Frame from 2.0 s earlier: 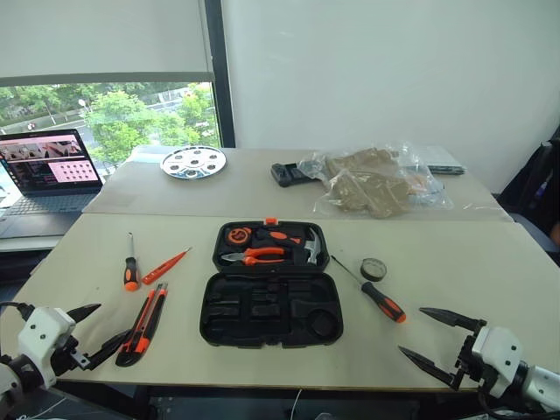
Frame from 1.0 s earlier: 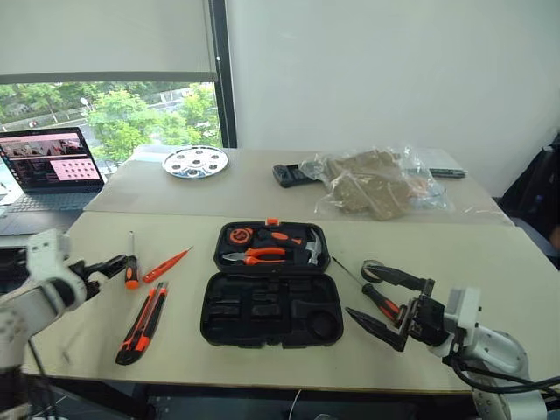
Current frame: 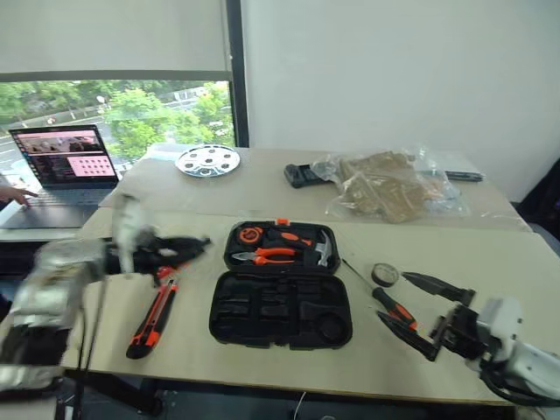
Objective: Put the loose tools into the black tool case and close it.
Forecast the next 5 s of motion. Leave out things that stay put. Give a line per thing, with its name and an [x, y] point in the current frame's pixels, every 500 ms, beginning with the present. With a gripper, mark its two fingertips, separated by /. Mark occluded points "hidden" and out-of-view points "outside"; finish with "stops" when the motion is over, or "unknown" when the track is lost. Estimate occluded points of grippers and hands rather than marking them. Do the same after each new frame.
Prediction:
black and orange screwdriver: [189, 249] [258, 280] [256, 281] [259, 282] [263, 283] [267, 286] [264, 286] [258, 285] [260, 287] [254, 286] [252, 285]
black and orange screwdriver: [388, 301] [376, 296] [382, 297] [387, 301] [390, 303] [394, 304] [390, 302] [384, 299] [388, 300] [377, 274] [339, 270]
roll of black tape: [385, 275] [373, 270] [379, 272] [383, 275] [387, 276] [390, 278] [387, 277] [380, 273] [386, 276] [378, 273] hidden
left gripper: [200, 240]/[204, 249] [249, 276]/[248, 284] [248, 278]/[247, 286] [285, 267]/[283, 271] [270, 277]/[268, 283] [274, 282]/[272, 287] [231, 284]/[234, 303] [178, 285]/[186, 322] [196, 283]/[203, 324] [198, 281]/[207, 322] [194, 285]/[203, 324]
right gripper: [402, 274]/[376, 311] [414, 280]/[385, 315] [413, 278]/[382, 313] [404, 285]/[374, 320] [405, 290]/[375, 323] [406, 283]/[374, 316] [425, 294]/[394, 324] [448, 308]/[418, 336] [413, 301]/[398, 314] [393, 278]/[382, 292] [353, 270]/[348, 286]

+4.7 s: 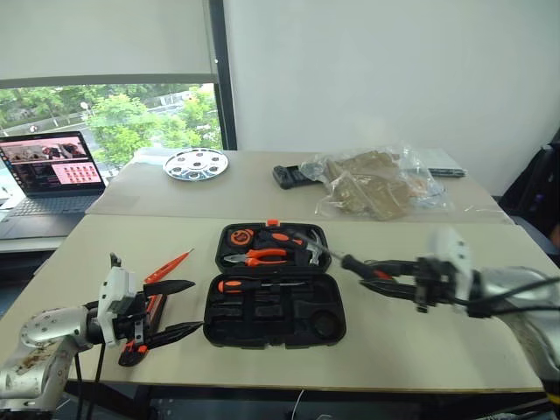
black and orange screwdriver: [351, 262] [332, 275] [312, 289] [301, 296] [297, 296] [293, 296] [300, 294] stops
orange voltage tester pen: [167, 268] [169, 266] [170, 265] [169, 265] [166, 266] [163, 267] [170, 263] [175, 260] [170, 261] [204, 263] [253, 278]
orange and black utility knife: [145, 326] [147, 325] [148, 323] [148, 323] [145, 324] [142, 326] [148, 320] [153, 314] [146, 319] [148, 318] [150, 317]
left gripper: [196, 283]/[204, 323] [193, 287]/[203, 325] [191, 290]/[202, 328] [182, 293]/[195, 329] [164, 296]/[181, 329] [145, 299]/[166, 330] [111, 284]/[140, 304] [133, 249]/[159, 264] [165, 253]/[183, 263] [199, 257]/[204, 265] [243, 272]/[242, 284]
right gripper: [367, 265]/[360, 282] [345, 274]/[341, 289] [323, 282]/[322, 297] [311, 288]/[313, 301] [300, 287]/[300, 298] [289, 286]/[288, 295] [330, 265]/[325, 293] [361, 249]/[345, 286] [372, 257]/[352, 291] [386, 263]/[364, 298] [397, 275]/[377, 312]

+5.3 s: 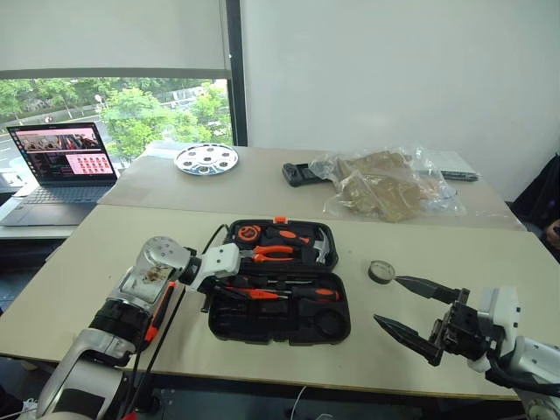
orange and black utility knife: [151, 317] [153, 317] [152, 318] [154, 318] [155, 318] [155, 318] [151, 319] [155, 317] [155, 318] [159, 317] [196, 312]
left gripper: [249, 290]/[248, 299] [247, 294]/[246, 304] [250, 294]/[249, 302] [258, 291]/[256, 299] [264, 291]/[259, 297] [263, 296]/[258, 300] [223, 268]/[228, 290] [109, 304]/[137, 329] [99, 314]/[128, 333] [139, 310]/[163, 323] [187, 306]/[201, 322]
right gripper: [394, 278]/[374, 316] [392, 277]/[371, 313] [390, 276]/[368, 312] [388, 278]/[366, 314] [386, 279]/[364, 315] [384, 277]/[362, 312] [384, 276]/[363, 312] [382, 287]/[365, 328] [372, 288]/[356, 331] [349, 279]/[335, 326] [359, 283]/[343, 327]

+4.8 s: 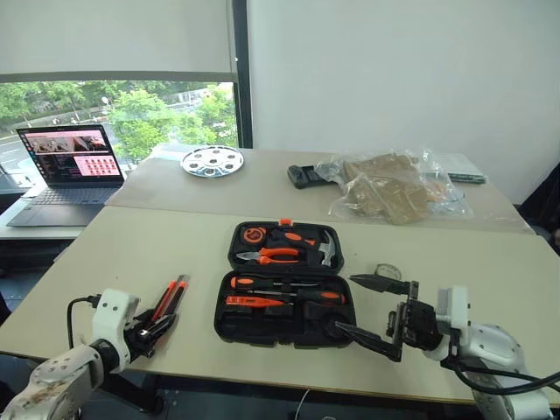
black tool case: [285, 285] [290, 286] [290, 286] [300, 284] stops
black and orange screwdriver: [263, 283] [266, 283] [266, 283] [278, 283] [279, 283] [276, 283] stops
black and orange screwdriver: [309, 296] [312, 297] [312, 297] [324, 295] [325, 295] [322, 294] stops
orange voltage tester pen: [255, 302] [259, 303] [261, 302] [274, 300] [275, 300] [270, 301] stops
orange and black utility knife: [163, 315] [247, 307] [265, 320] [282, 318] [284, 325] stops
roll of black tape: [388, 275] [392, 276] [391, 276] [400, 279] [400, 278] [395, 276] [394, 276] [395, 276] [393, 275] [395, 276] [394, 281]
left gripper: [153, 312]/[174, 318] [239, 297]/[242, 326] [256, 314]/[259, 333] [275, 313]/[278, 333] [297, 316]/[296, 321] [286, 317]/[283, 322] [281, 316]/[278, 321] [263, 292]/[263, 305] [228, 270]/[231, 299] [231, 271]/[235, 310] [245, 276]/[247, 317]
right gripper: [349, 277]/[334, 323] [373, 291]/[357, 333] [379, 294]/[360, 334] [382, 292]/[361, 332] [380, 296]/[359, 334] [379, 297]/[357, 336] [379, 297]/[358, 336] [405, 302]/[379, 337] [428, 294]/[401, 327] [415, 278]/[397, 307] [396, 278]/[388, 295]

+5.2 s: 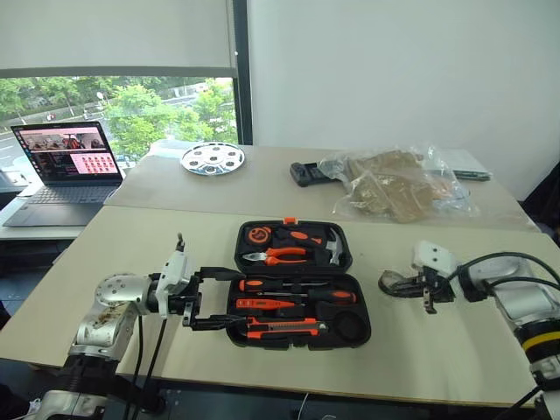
black tool case: [297, 286] [299, 285] [301, 285] [301, 285] [297, 286] [290, 292] [289, 295] [290, 295] [293, 292] [286, 270] [291, 306]
black and orange screwdriver: [273, 285] [275, 283] [277, 284] [277, 284] [273, 285] [268, 288] [266, 290] [267, 289] [270, 288] [264, 276] hidden
black and orange screwdriver: [319, 296] [321, 295] [323, 296] [323, 296] [319, 296] [314, 303] [314, 306] [315, 306] [318, 304] [309, 294] hidden
orange voltage tester pen: [267, 304] [269, 303] [270, 304] [270, 304] [267, 304] [259, 307] [257, 309] [258, 309] [262, 307] [254, 295] [258, 310]
orange and black utility knife: [280, 327] [282, 325] [283, 327] [283, 327] [280, 327] [271, 332] [268, 335] [269, 335] [273, 333] [263, 318] [274, 333]
roll of black tape: [392, 283] [344, 318] [353, 323] [353, 326] [349, 325] [341, 336] [339, 342] [341, 342] [344, 339] [332, 327] [343, 325]
left gripper: [246, 276]/[248, 318] [248, 291]/[246, 336] [247, 291]/[246, 336] [209, 265]/[223, 295] [233, 262]/[235, 267] [231, 274]/[232, 280] [225, 274]/[227, 279] [235, 263]/[236, 269] [243, 254]/[243, 260] [228, 238]/[230, 243] [214, 285]/[215, 299]
right gripper: [391, 283]/[387, 292] [347, 318]/[339, 333] [357, 324]/[350, 337] [360, 276]/[359, 298] [347, 274]/[349, 278] [348, 284]/[348, 291] [354, 284]/[351, 291] [350, 270]/[348, 277] [347, 259]/[346, 266] [351, 249]/[350, 255] [364, 272]/[364, 289]

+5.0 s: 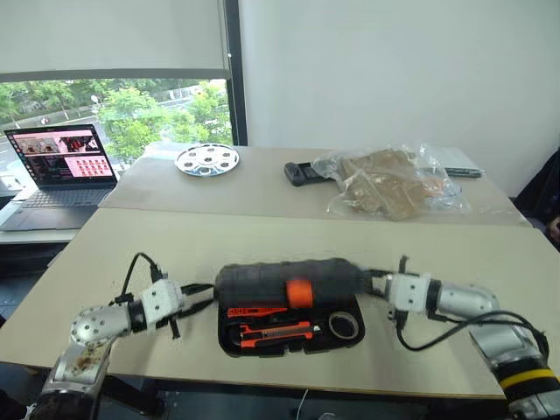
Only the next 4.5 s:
black tool case: [291, 306] [293, 310] [293, 312] [291, 290] [290, 290] [292, 290] [287, 287] [282, 284] [278, 282] [275, 283]
left gripper: [214, 285]/[215, 299] [223, 278]/[224, 287] [231, 276]/[230, 282] [225, 276]/[225, 282] [270, 266]/[270, 271] [279, 268]/[278, 273] [275, 269]/[274, 274] [272, 271]/[270, 276] [243, 277]/[244, 287] [188, 291]/[194, 311]
right gripper: [364, 272]/[364, 289] [355, 319]/[354, 329] [339, 348]/[338, 353] [347, 297]/[346, 300] [355, 339]/[353, 343] [333, 324]/[331, 327] [322, 316]/[321, 320] [312, 308]/[311, 313] [329, 300]/[326, 309] [374, 292]/[365, 312]

